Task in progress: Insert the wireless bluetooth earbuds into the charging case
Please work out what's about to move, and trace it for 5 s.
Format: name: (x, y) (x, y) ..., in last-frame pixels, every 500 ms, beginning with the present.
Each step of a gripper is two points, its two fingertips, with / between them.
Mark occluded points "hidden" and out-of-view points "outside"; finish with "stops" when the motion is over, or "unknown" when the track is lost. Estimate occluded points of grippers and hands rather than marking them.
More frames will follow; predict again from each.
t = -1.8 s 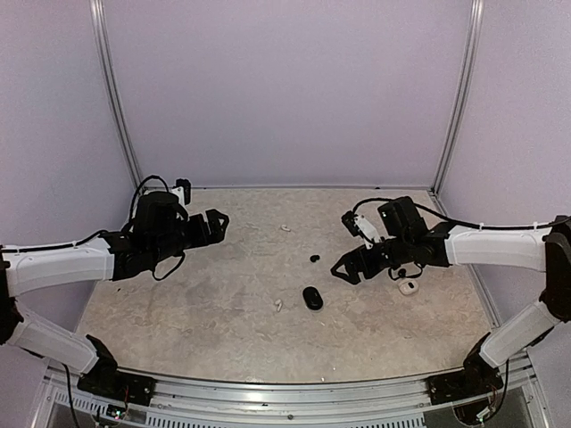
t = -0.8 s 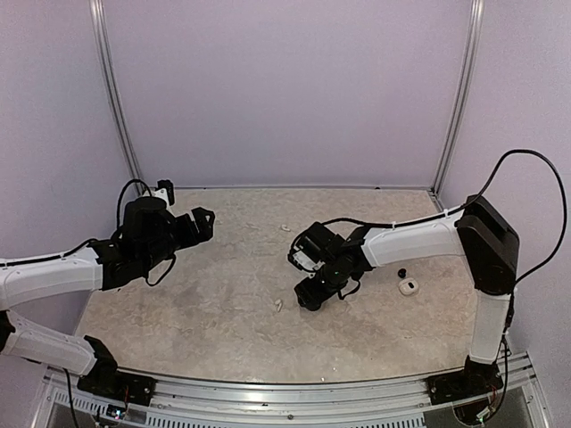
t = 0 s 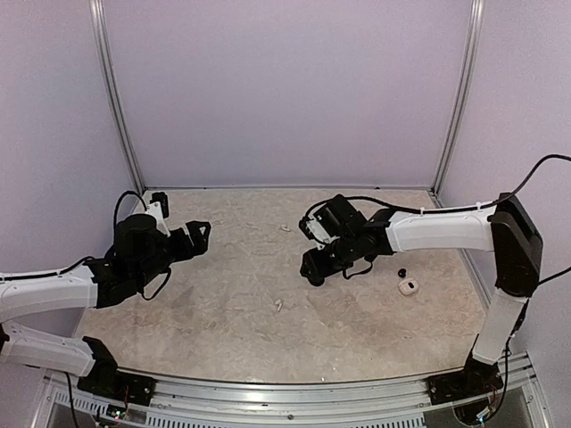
black charging case: (315, 275) (310, 221) (306, 224) (302, 226) (299, 226) (294, 225) (283, 228) (288, 242) (292, 254) (295, 266) (294, 248)
robot's left gripper: (179, 233)/(209, 225) (240, 238)/(271, 255) (275, 226)/(307, 248) (288, 218)/(313, 231) (295, 222)/(310, 230) (290, 230)/(299, 236) (278, 232)/(283, 241) (283, 260)/(285, 269) (290, 269)/(290, 278) (292, 268)/(292, 278) (281, 256)/(283, 275)
robot's right gripper: (303, 272)/(316, 267) (301, 209)/(312, 211) (298, 208)/(307, 212) (296, 210)/(305, 215) (295, 210)/(304, 215) (301, 204)/(321, 211) (314, 219)/(333, 195) (310, 260)/(313, 236) (307, 274)/(307, 255) (304, 277)/(304, 262) (301, 265)/(301, 256)

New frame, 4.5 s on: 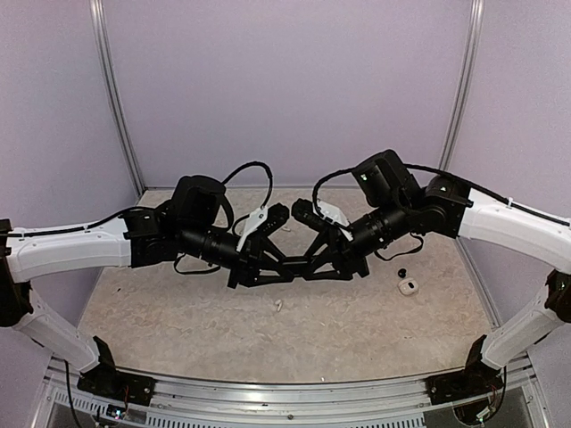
black charging case: (295, 266) (294, 247) (292, 228) (290, 224) (290, 224) (289, 226) stops
robot's left gripper: (292, 269)/(292, 278) (278, 254)/(280, 273) (264, 221)/(265, 245) (282, 234)/(284, 251) (285, 230)/(287, 244) (288, 230)/(291, 246) (289, 230)/(291, 248) (288, 229)/(291, 247) (288, 226)/(290, 241) (288, 223)/(291, 242) (289, 230)/(291, 244)
robot's right gripper: (304, 276)/(304, 263) (300, 262)/(301, 254) (301, 238)/(301, 229) (299, 235)/(298, 225) (299, 236)/(298, 226) (298, 238)/(297, 228) stops

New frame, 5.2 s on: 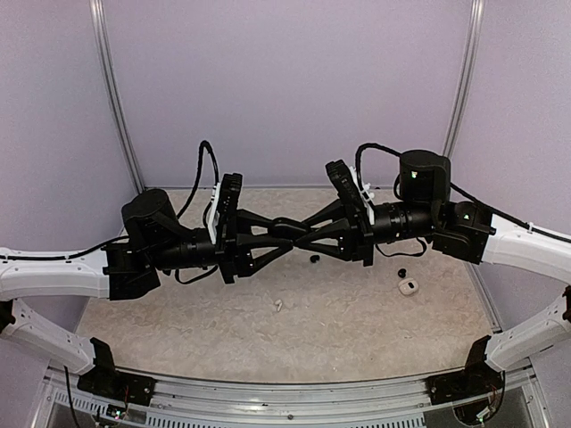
black charging case: (289, 230) (289, 230) (290, 232) (291, 234) (292, 238) (285, 238) (266, 229) (256, 226) (253, 226) stops
robot's left gripper: (289, 229)/(291, 244) (290, 230)/(292, 245) (290, 233)/(291, 243) (291, 237)/(292, 248) (290, 237)/(292, 249) (287, 245)/(289, 256) (262, 233)/(265, 241) (254, 231)/(256, 239) stops
robot's right gripper: (299, 242)/(298, 232) (299, 242)/(298, 232) (299, 247)/(298, 227) (299, 245)/(300, 219) (303, 236)/(304, 215) (308, 226)/(311, 205) (327, 200)/(337, 181) (324, 222)/(332, 215) (317, 227)/(322, 221) (317, 245)/(320, 241) (319, 256)/(324, 253)

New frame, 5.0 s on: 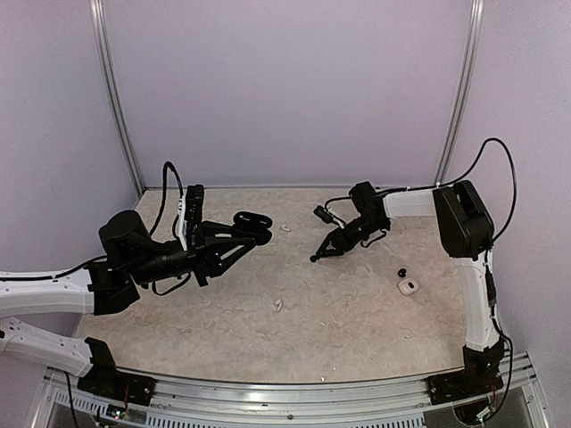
black charging case: (252, 228) (252, 229) (252, 229) (252, 229) (252, 229) (252, 229) (252, 230) (252, 231) (252, 233) (252, 241) (255, 255)
black earbud: (315, 259) (315, 259) (309, 261) (308, 262) (308, 262) (308, 262) (307, 262) (307, 263) (306, 263) (307, 229) (286, 238)
robot's left gripper: (250, 233)/(252, 240) (250, 233)/(252, 241) (249, 233)/(252, 241) (249, 233)/(252, 241) (249, 233)/(252, 241) (249, 233)/(252, 241) (249, 233)/(252, 241) (250, 236)/(252, 244) (250, 236)/(252, 244) (250, 245)/(252, 253) (252, 259)/(253, 269)
robot's right gripper: (319, 255)/(323, 251) (319, 259)/(322, 257) (314, 265)/(317, 263) (315, 267)/(317, 265) (314, 252)/(318, 249) (309, 259)/(314, 256) (307, 263)/(310, 260) (305, 265)/(307, 263) (306, 265)/(307, 264) (308, 224)/(309, 223) (288, 241)/(288, 238)

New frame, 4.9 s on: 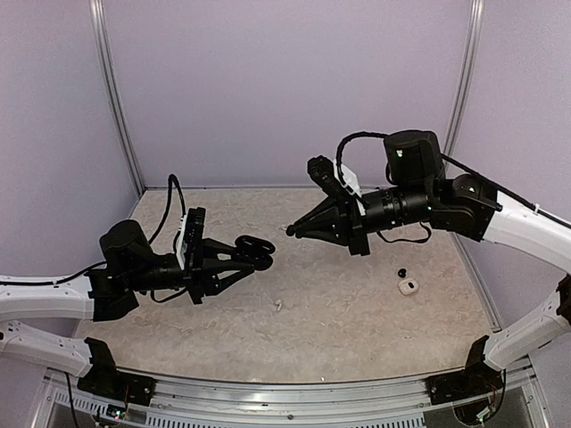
black earbud: (293, 231) (270, 255) hidden hidden hidden hidden hidden hidden hidden (266, 257) (267, 255)
robot's right gripper: (297, 230)/(297, 228) (273, 260)/(273, 257) (273, 261)/(273, 259) (269, 258)/(269, 254) (268, 265)/(269, 250) (268, 266)/(269, 249) (271, 256)/(271, 248) (267, 253)/(268, 249) (268, 259)/(268, 255) (306, 208)/(311, 197) (379, 239)/(390, 236)

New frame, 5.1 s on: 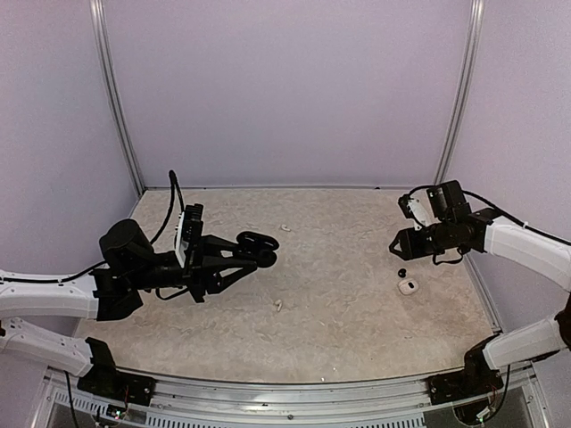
black charging case: (257, 250) (257, 249) (256, 249) (253, 247) (248, 244) (245, 241) stops
black earbud: (267, 255) (267, 254) (266, 254) (263, 253) (258, 249) (256, 247) stops
black earbud: (402, 273) (402, 273) hidden hidden hidden hidden (329, 280) (329, 280) (329, 280) (333, 284) (338, 289)
robot's left gripper: (255, 253)/(255, 263) (255, 252)/(255, 263) (254, 252)/(254, 263) (250, 250)/(251, 260) (247, 247)/(248, 257) (243, 244)/(244, 254) (244, 245)/(245, 255) (243, 246)/(244, 256) (241, 245)/(242, 255) stops
robot's right gripper: (391, 248)/(403, 246) (400, 268)/(414, 266) (395, 274)/(408, 273) (393, 268)/(398, 268) (337, 271)/(341, 268) (318, 281)/(326, 273) (315, 262)/(324, 255) (343, 286)/(347, 283) (334, 275)/(337, 272) (313, 273)/(315, 271) (327, 286)/(330, 284)

